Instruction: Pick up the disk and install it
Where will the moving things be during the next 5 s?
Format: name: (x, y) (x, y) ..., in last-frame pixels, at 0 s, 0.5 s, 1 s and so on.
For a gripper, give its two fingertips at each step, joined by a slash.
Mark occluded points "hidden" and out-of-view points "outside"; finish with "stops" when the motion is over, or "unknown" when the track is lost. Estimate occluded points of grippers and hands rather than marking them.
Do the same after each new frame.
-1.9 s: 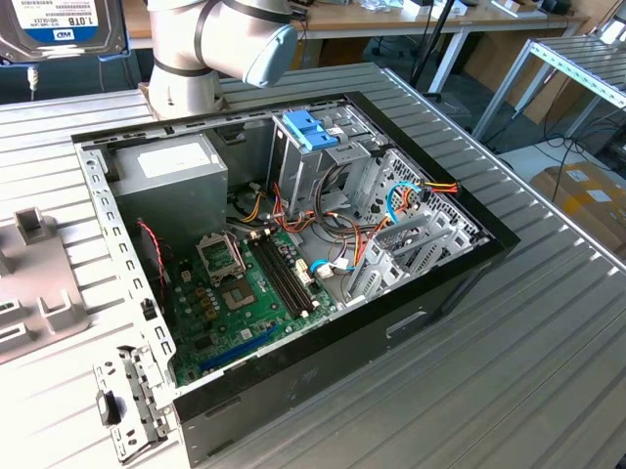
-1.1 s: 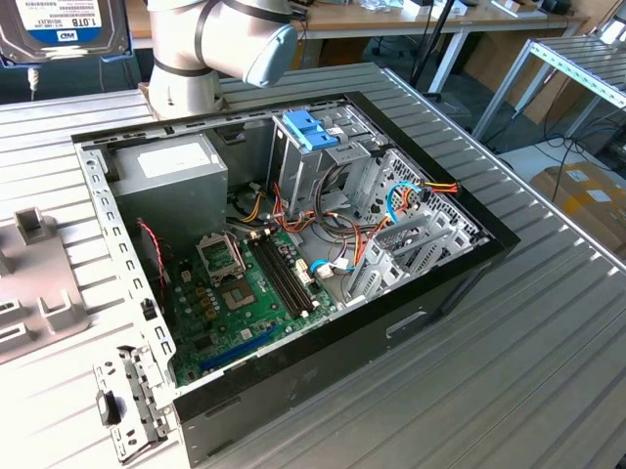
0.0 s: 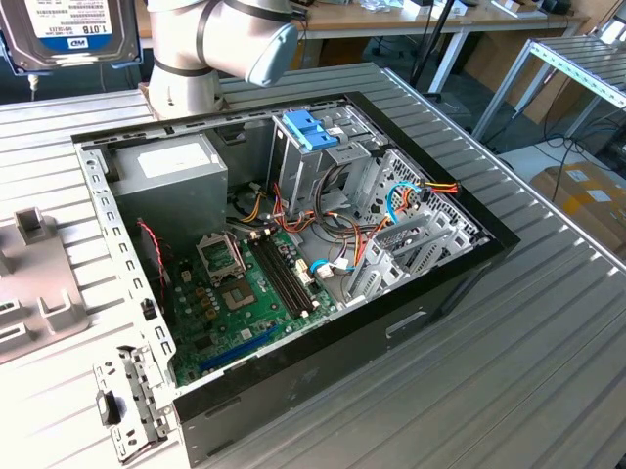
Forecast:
hard drive in blue caddy: (69, 33) (72, 36) (74, 38) (76, 40) (78, 42) (80, 44) (81, 46) (83, 48) (84, 51) (86, 54) (87, 57)

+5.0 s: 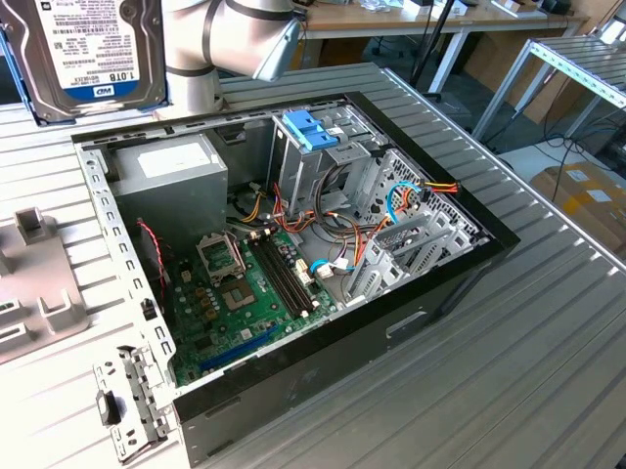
hard drive in blue caddy: (87, 57) (89, 60) (91, 62) (92, 64) (94, 67) (96, 69) (98, 71) (101, 73) (104, 76) (108, 79) (111, 82)
gripper: outside outside outside outside outside outside/(52, 5) outside/(55, 11) outside/(58, 18) (51, 3)/(64, 26) (56, 9)/(69, 32) (60, 14)/(73, 38)

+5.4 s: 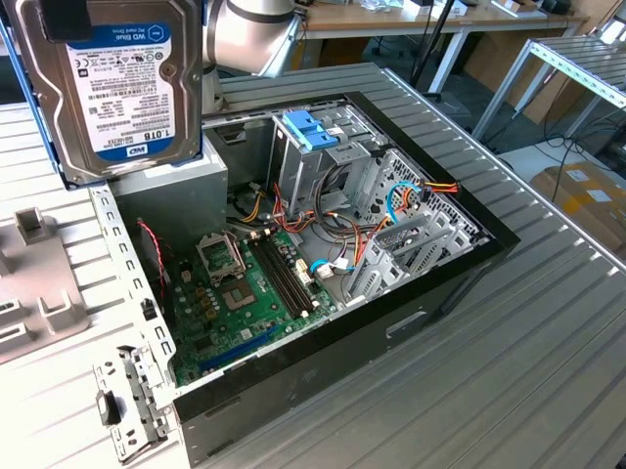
hard drive in blue caddy: (113, 84) (116, 86) (119, 89) (122, 91) (125, 94) (128, 96) (132, 99) (136, 102) (141, 105) (147, 108) (151, 112)
gripper: (63, 20)/(77, 44) (67, 25)/(82, 50) (71, 29)/(85, 54) (74, 33)/(89, 58) (78, 36)/(93, 62) (82, 40)/(97, 65) (86, 43)/(101, 69) (91, 47)/(107, 73) (98, 52)/(114, 78) (104, 56)/(120, 83) (109, 59)/(125, 86)

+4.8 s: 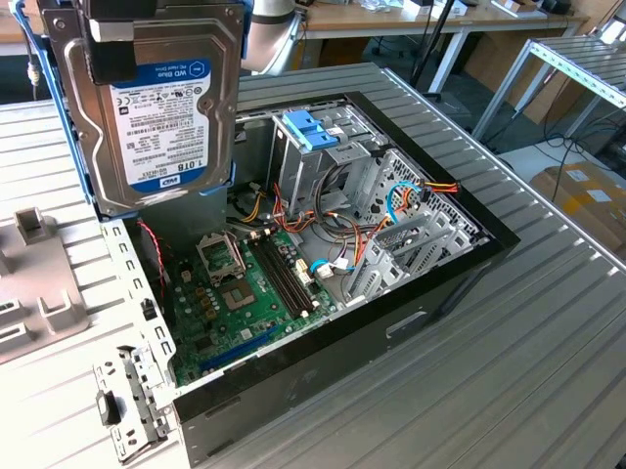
hard drive in blue caddy: (150, 110) (154, 113) (158, 116) (162, 119) (166, 122) (169, 125) (173, 129) (177, 132) (182, 136) (187, 138) (195, 142)
gripper: (107, 58)/(123, 85) (113, 62)/(130, 90) (118, 66)/(135, 93) (121, 69)/(139, 96) (125, 73)/(142, 101) (128, 76)/(146, 104) (131, 80)/(149, 108) (134, 84)/(153, 113) (139, 87)/(158, 116) (145, 90)/(164, 119) (153, 94)/(172, 124)

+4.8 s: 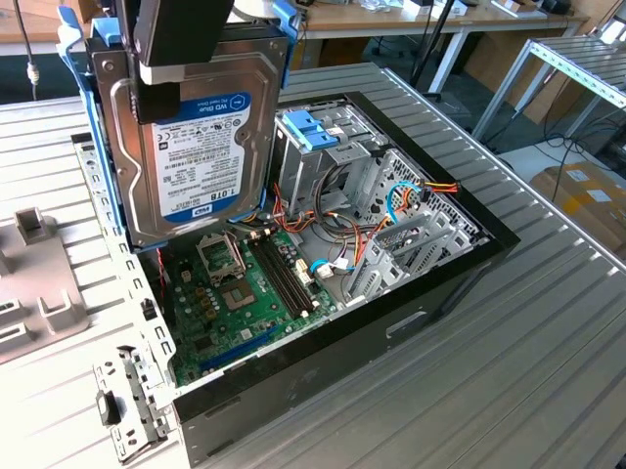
hard drive in blue caddy: (190, 140) (205, 143) (215, 142) (220, 138) (226, 140) (232, 143) (238, 147) (244, 150) (247, 152) (250, 153) (254, 153)
gripper: (149, 92)/(169, 122) (162, 96)/(182, 125) (178, 95)/(198, 125) (182, 90)/(202, 121) (188, 93)/(208, 124) (196, 98)/(216, 128) (202, 102)/(223, 132) (208, 106)/(229, 136) (212, 109)/(233, 139) (215, 111)/(236, 140) (219, 111)/(240, 140)

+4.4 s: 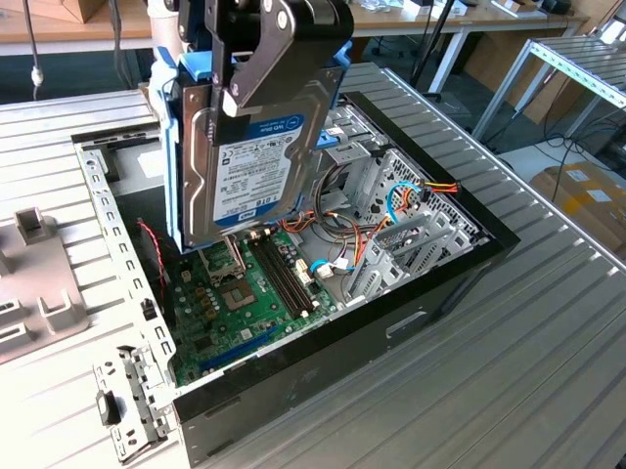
hard drive in blue caddy: (249, 153) (253, 153) (257, 154) (260, 154) (264, 154) (271, 155) (279, 155) (286, 155) (293, 155) (298, 156) (302, 156)
gripper: (214, 111)/(235, 140) (218, 111)/(239, 141) (222, 111)/(242, 140) (226, 112)/(247, 141) (229, 112)/(250, 141) (235, 113)/(256, 141) (252, 115)/(273, 142) (258, 115)/(279, 143) (265, 116)/(286, 143) (270, 117)/(291, 144) (275, 118)/(296, 145)

